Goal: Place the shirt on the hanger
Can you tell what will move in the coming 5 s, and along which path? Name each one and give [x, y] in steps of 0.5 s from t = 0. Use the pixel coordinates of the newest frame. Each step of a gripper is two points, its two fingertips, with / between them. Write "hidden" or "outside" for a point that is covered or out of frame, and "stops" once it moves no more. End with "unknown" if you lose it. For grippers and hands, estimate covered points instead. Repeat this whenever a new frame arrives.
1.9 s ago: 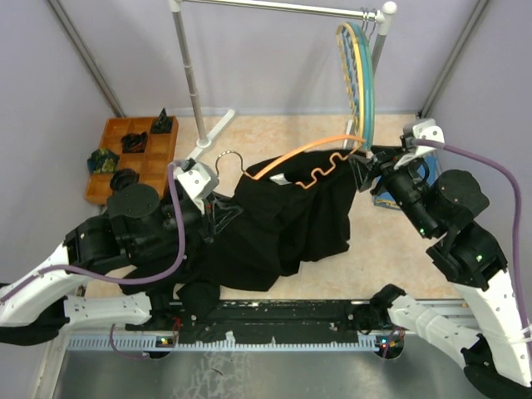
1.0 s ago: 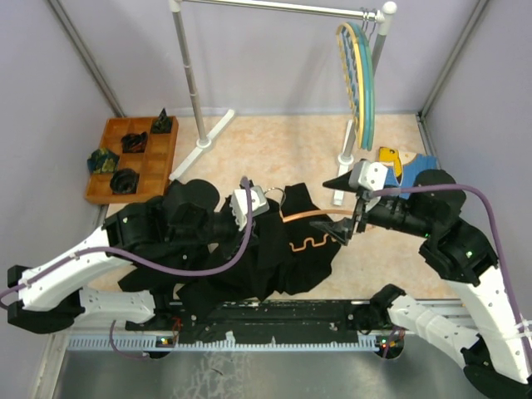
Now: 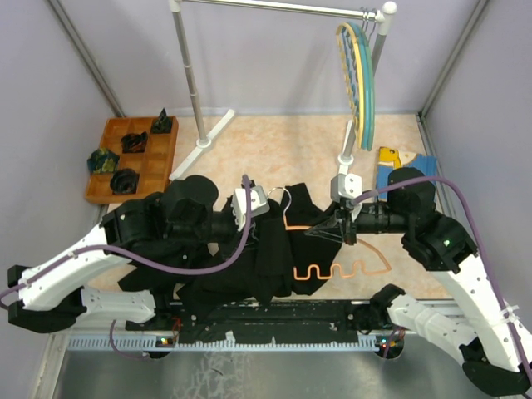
black shirt: [252, 253] [253, 253] [254, 252] [256, 251] [251, 247] [245, 243] [243, 239] stops
orange hanger: [291, 253] [292, 253] [292, 253] [292, 254] [272, 234] [253, 214] [250, 207] [253, 207] [253, 208] [251, 210] [248, 211]
robot's left gripper: [263, 241]/[264, 245] [265, 242]/[266, 245] [280, 236]/[282, 242] [285, 236]/[286, 239] [265, 223]/[267, 226] [232, 202]/[234, 204] [228, 193]/[230, 196] [234, 193]/[236, 196] [236, 195]/[238, 198] [235, 196]/[237, 199] [231, 201]/[233, 204]
robot's right gripper: [304, 228]/[304, 227] [305, 230]/[305, 228] [302, 230]/[302, 229] [302, 230]/[302, 228] [323, 207]/[342, 184] [356, 197]/[377, 196] [316, 207]/[328, 216] [281, 217]/[289, 228] [275, 205]/[278, 215] [278, 212]/[278, 212] [320, 186]/[321, 186]

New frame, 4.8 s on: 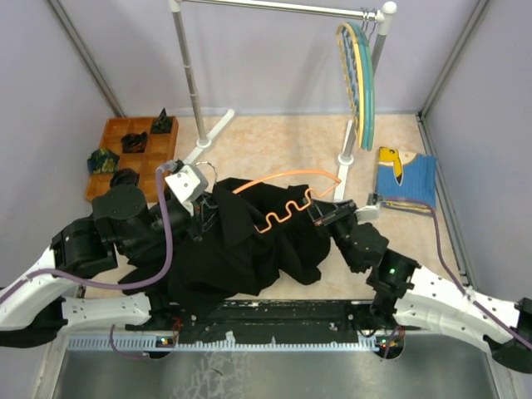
black shirt: [242, 238] [245, 235] [248, 233] [242, 248] [239, 252] [241, 252] [245, 251] [247, 247] [252, 227] [257, 206] [266, 174]
orange hanger: [247, 211] [251, 211] [255, 210] [260, 231] [268, 253] [269, 256] [270, 258] [274, 258] [275, 229] [276, 198] [283, 160]
robot's left gripper: [230, 201]/[232, 203] [234, 197]/[236, 199] [236, 200]/[238, 202] [248, 214]/[250, 217] [263, 234]/[264, 237] [262, 237]/[263, 240] [267, 236]/[267, 239] [272, 237]/[272, 240] [274, 223]/[275, 238] [258, 179]/[270, 208] [213, 160]/[244, 186]
robot's right gripper: [306, 197]/[306, 198] [340, 170]/[340, 170] [338, 166]/[345, 167] [370, 211]/[388, 203] [305, 228]/[319, 209] [284, 232]/[291, 219] [281, 242]/[282, 237] [278, 246]/[278, 241] [277, 244]/[277, 242] [279, 213]/[280, 211] [295, 139]/[297, 138]

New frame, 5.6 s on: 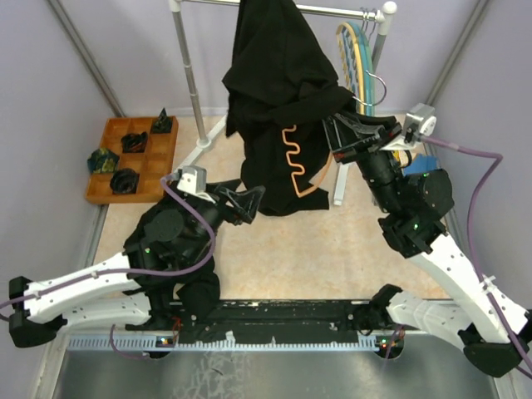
black shirt: [283, 108] [289, 112] [292, 116] [295, 120] [295, 120] [303, 119] [312, 126] [321, 131] [317, 130] [302, 144] [292, 157]
orange hanger: [308, 101] [313, 109] [315, 115] [317, 121] [317, 123] [322, 121] [327, 120] [331, 117] [329, 113] [313, 126] [305, 136]
robot's left gripper: [242, 180]/[263, 187] [271, 177]/[283, 184] [289, 183]/[295, 188] [295, 181]/[299, 185] [307, 180]/[307, 180] [299, 192]/[299, 192] [298, 207]/[298, 207] [303, 213]/[303, 213] [301, 215]/[301, 215] [294, 210]/[294, 210] [289, 184]/[289, 184]
robot's right gripper: [323, 104]/[325, 102] [338, 119]/[340, 118] [338, 123]/[340, 122] [339, 126]/[341, 124] [338, 128]/[340, 126] [343, 122]/[345, 121] [345, 119]/[347, 119] [346, 117]/[348, 117] [342, 113]/[345, 113] [325, 131]/[328, 130] [310, 127]/[313, 126]

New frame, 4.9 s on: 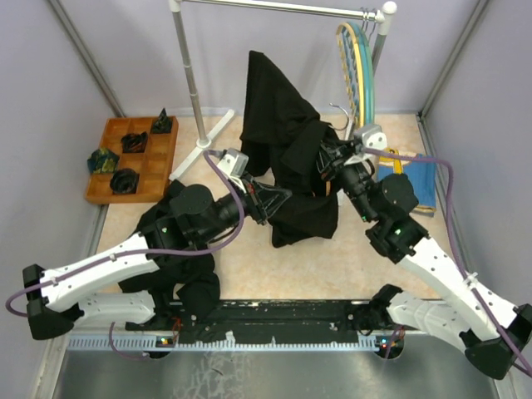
black shirt: [291, 154] [298, 173] [306, 193] [308, 202] [310, 205] [313, 209] [316, 214] [317, 217] [316, 219] [314, 230] [314, 239]
orange hanger: [303, 133] [310, 149] [316, 164] [317, 173] [318, 177] [322, 184] [325, 194] [326, 197] [328, 195] [319, 204] [314, 217]
robot's left gripper: [290, 191]/[290, 191] [269, 179]/[286, 190] [241, 183]/[268, 205] [256, 178]/[282, 201] [259, 177]/[271, 183] [230, 157]/[230, 157] [202, 133]/[202, 133] [197, 133]/[197, 133] [190, 137]/[210, 141] [211, 137]/[235, 164] [246, 173]/[252, 202]
robot's right gripper: [312, 135]/[315, 133] [324, 118]/[327, 117] [318, 155]/[321, 153] [316, 160]/[319, 159] [315, 163]/[317, 161] [328, 168]/[331, 166] [330, 186]/[332, 183] [337, 192]/[338, 189] [336, 190]/[338, 187] [321, 198]/[322, 196] [318, 213]/[319, 209]

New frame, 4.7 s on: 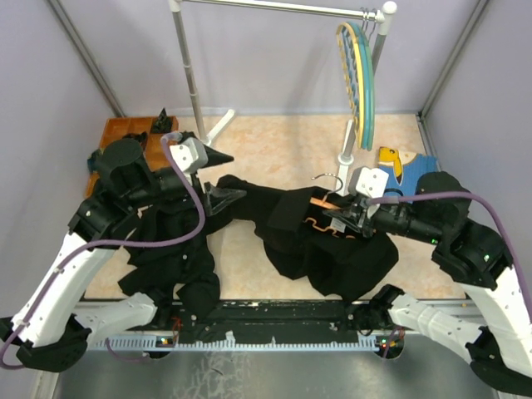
black shirt: [316, 237] [312, 241] [302, 241] [294, 235] [289, 215] [287, 208] [287, 201] [285, 198] [284, 204] [288, 212] [291, 219]
orange hanger: [318, 214] [310, 219] [300, 219] [294, 210] [280, 181] [275, 170] [277, 171] [275, 168] [275, 173] [282, 188] [288, 202]
robot's left gripper: [233, 159]/[245, 190] [256, 182]/[257, 206] [272, 208]/[272, 215] [262, 206]/[263, 209] [247, 177]/[249, 180] [248, 175]/[250, 177] [249, 176]/[251, 178] [246, 177]/[248, 180] [239, 167]/[241, 170] [251, 183]/[252, 186] [259, 201]/[259, 205]
robot's right gripper: [323, 207]/[324, 204] [314, 212]/[315, 209] [306, 212]/[306, 209] [317, 205]/[326, 187] [317, 184]/[341, 175] [308, 164]/[330, 160] [327, 146]/[327, 146] [329, 122]/[329, 122] [312, 160]/[325, 151] [291, 171]/[301, 152] [288, 196]/[293, 175]

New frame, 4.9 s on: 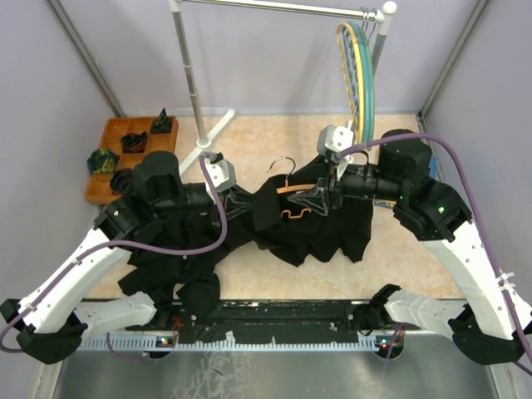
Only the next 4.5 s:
black shirt: [291, 219] [292, 217] [294, 214] [295, 205] [297, 198] [299, 193] [298, 192] [297, 193] [297, 191] [303, 181]
orange hanger: [288, 202] [293, 197] [299, 189] [307, 169] [304, 161] [302, 155] [301, 155] [301, 153] [305, 148] [314, 137]
robot's left gripper: [258, 201]/[259, 204] [260, 203]/[260, 206] [259, 202]/[260, 206] [233, 156]/[254, 184] [258, 143]/[287, 165] [261, 133]/[284, 146] [263, 142]/[263, 142] [242, 139]/[242, 139] [254, 144]/[254, 144] [240, 169]/[265, 188]
robot's right gripper: [288, 196]/[293, 176] [281, 189]/[285, 178] [281, 186]/[281, 184] [301, 148]/[301, 147] [298, 125]/[299, 124] [295, 130]/[296, 129] [299, 129]/[300, 129] [303, 130]/[304, 130] [307, 127]/[308, 127] [321, 113]/[322, 113]

